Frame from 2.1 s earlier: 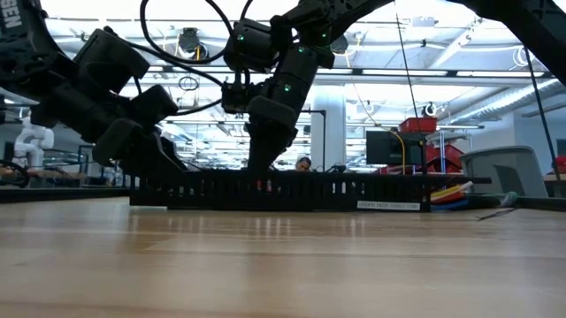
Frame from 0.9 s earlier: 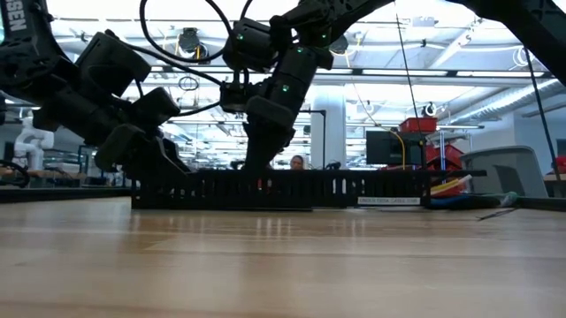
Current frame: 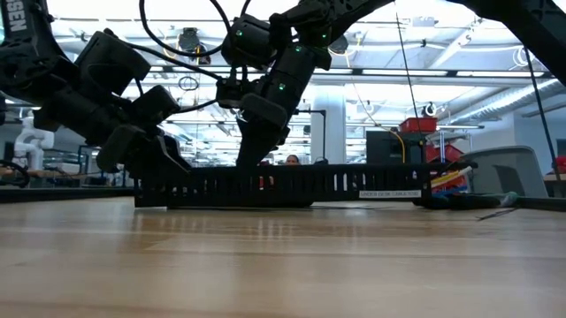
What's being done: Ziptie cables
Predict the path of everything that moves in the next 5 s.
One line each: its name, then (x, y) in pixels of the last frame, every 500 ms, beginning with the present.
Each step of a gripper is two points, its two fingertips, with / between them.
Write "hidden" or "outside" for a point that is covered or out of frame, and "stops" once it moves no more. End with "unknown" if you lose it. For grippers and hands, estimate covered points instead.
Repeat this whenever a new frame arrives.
bundle of coloured cables: (316, 185) (315, 185) (313, 187) (318, 193) stops
robot's left gripper: (204, 183)/(198, 185) (204, 182)/(199, 184) (202, 185)/(196, 190) (205, 179)/(196, 190) (206, 164)/(191, 168) (196, 177)/(184, 181) (181, 178)/(162, 181) (192, 164)/(180, 166) (186, 185)/(171, 191) (192, 180)/(178, 181) (194, 186)/(175, 181)
robot's right gripper: (234, 174)/(239, 176) (234, 174)/(239, 175) (233, 173)/(238, 174) (234, 174)/(238, 175) (245, 188)/(249, 187) stops

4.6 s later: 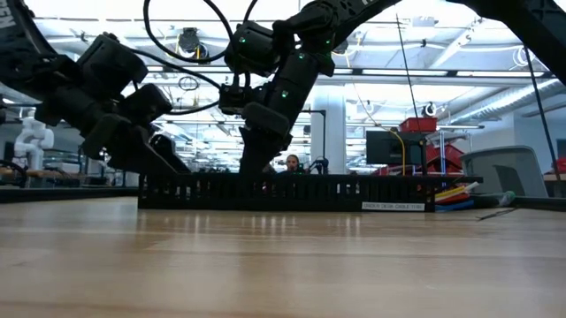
robot's left gripper: (193, 179)/(178, 179) (201, 178)/(187, 171) (195, 177)/(184, 166) (193, 172)/(180, 167) (193, 179)/(178, 180) (196, 186)/(182, 184) (192, 185)/(181, 183) (192, 184)/(182, 183) (191, 186)/(181, 186) (192, 191)/(182, 193) (196, 189)/(188, 190)

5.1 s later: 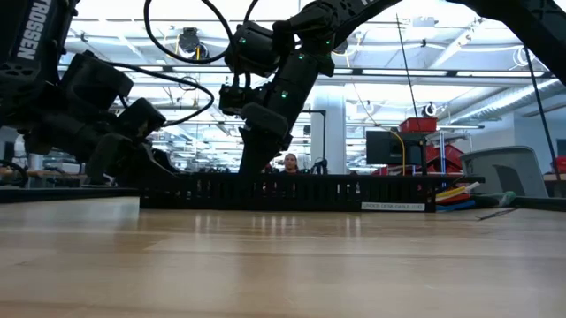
black slotted cable tray: (287, 192) (288, 192) (287, 192) (288, 187) (289, 185) (286, 185) (301, 189) (312, 192) stops
bundle of coloured cables: (322, 196) (323, 196) (321, 195) (320, 188) (321, 186) (319, 189) (334, 193) (343, 196) (339, 196) stops
robot's left gripper: (195, 190)/(187, 190) (195, 190)/(188, 191) (195, 190)/(188, 190) (196, 189)/(189, 189) (199, 186)/(193, 186) (202, 184)/(193, 185) (195, 184)/(180, 178) (197, 168)/(180, 146) (207, 158)/(193, 143) (197, 184)/(182, 187) (195, 188)/(181, 196)
robot's right gripper: (240, 187)/(246, 186) (240, 187)/(246, 186) (232, 182)/(238, 182) (221, 175)/(227, 175) (223, 174)/(229, 174) (220, 170)/(226, 170) (241, 185)/(244, 183) (256, 194)/(258, 191) (250, 194)/(253, 190) stops

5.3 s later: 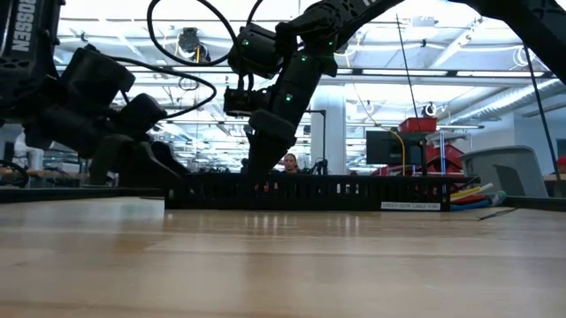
robot's left gripper: (198, 183)/(187, 188) (196, 188)/(188, 193) (195, 189)/(188, 193) (194, 190)/(188, 192) (196, 188)/(189, 190) (197, 196)/(188, 200) (199, 185)/(194, 201) (193, 176)/(183, 183) (191, 174)/(174, 167) (169, 203)/(151, 202) (186, 176)/(175, 175)
robot's right gripper: (249, 194)/(252, 190) (245, 192)/(249, 189) (245, 192)/(249, 189) (229, 186)/(234, 183) (222, 182)/(227, 180) (223, 182)/(229, 180) (229, 183)/(235, 179) (242, 190)/(246, 186) (235, 189)/(238, 187) stops

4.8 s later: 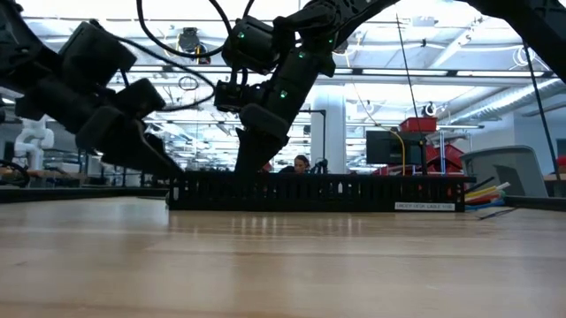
black slotted cable tray: (317, 193) (315, 193) (312, 193) (312, 193) (311, 193) (311, 193) (306, 190) (305, 190) (305, 185) (307, 187) (310, 189)
bundle of coloured cables: (348, 196) (346, 196) (343, 196) (343, 196) (342, 196) (341, 196) (336, 194) (335, 194) (336, 188) (338, 191) (342, 193)
robot's left gripper: (185, 180)/(174, 177) (182, 180)/(168, 180) (179, 184)/(167, 189) (182, 189)/(171, 193) (185, 188)/(176, 192) stops
robot's right gripper: (236, 189)/(240, 187) (234, 189)/(238, 186) (230, 187)/(235, 185) (230, 187)/(234, 184) (229, 187)/(234, 184) (228, 186)/(234, 184) (224, 183)/(229, 181) (221, 182)/(227, 180) (211, 176)/(218, 175) stops

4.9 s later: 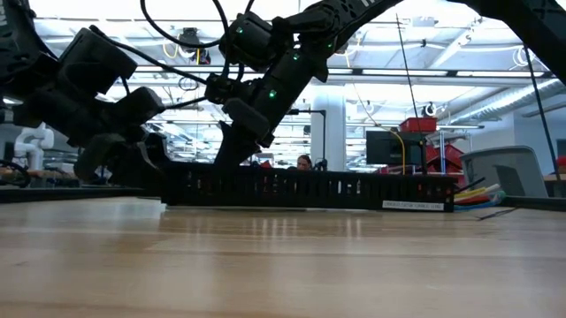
black slotted cable tray: (308, 188) (315, 191) (319, 192) (319, 192) (319, 192) (319, 192) (320, 192) (322, 192) (324, 192) stops
bundle of coloured cables: (340, 193) (347, 195) (350, 196) (348, 196) (347, 196) (346, 196) (347, 196) (349, 196) (351, 196) stops
robot's left gripper: (189, 183)/(180, 190) (187, 188)/(174, 199) (183, 189)/(177, 197) (181, 194)/(177, 196) (173, 204)/(168, 206) (171, 207)/(171, 207) (179, 220)/(179, 220) (182, 219)/(182, 219) (189, 210)/(189, 210) (189, 210)/(189, 210) (184, 217)/(184, 214)
robot's right gripper: (211, 175)/(218, 175) (213, 177)/(220, 176) (227, 185)/(232, 183) (228, 186)/(233, 183) (229, 186)/(235, 183) (229, 186)/(234, 182) (226, 185)/(231, 182) (225, 184)/(230, 181) (225, 185)/(231, 181) (225, 184)/(231, 181) (231, 186)/(235, 183)

